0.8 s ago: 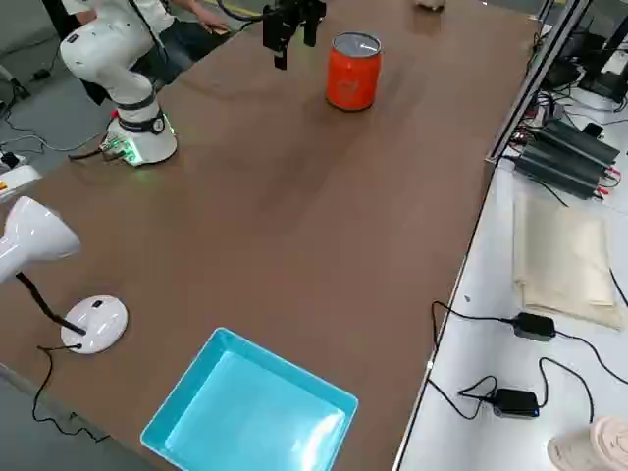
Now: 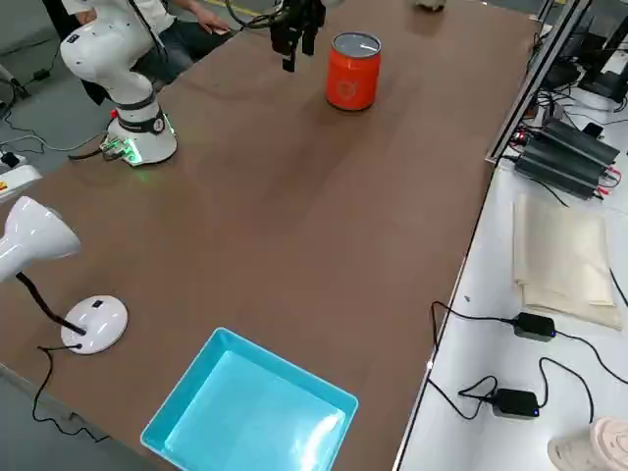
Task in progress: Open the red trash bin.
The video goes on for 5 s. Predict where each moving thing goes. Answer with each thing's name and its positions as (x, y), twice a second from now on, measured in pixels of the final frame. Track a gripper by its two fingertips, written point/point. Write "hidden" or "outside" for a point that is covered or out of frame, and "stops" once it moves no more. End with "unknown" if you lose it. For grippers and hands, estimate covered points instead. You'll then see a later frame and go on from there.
black robot gripper: (289, 71)/(308, 55) (310, 58)/(337, 37) (331, 45)/(366, 19) (343, 38)/(382, 12) (342, 38)/(377, 21) (340, 39)/(372, 29) (341, 41)/(369, 34) (345, 44)/(369, 35) (350, 47)/(369, 35) stops

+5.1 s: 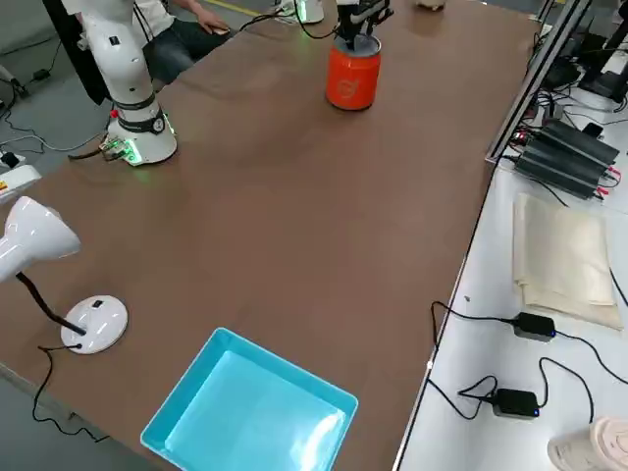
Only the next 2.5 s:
gray trash bin lid: (357, 45) (360, 35) (362, 29) stops
black robot gripper: (351, 50)/(369, 36) (356, 34)/(373, 25) (353, 25)/(372, 16) (335, 34)/(360, 21) (313, 56)/(339, 39) (295, 74)/(322, 53)

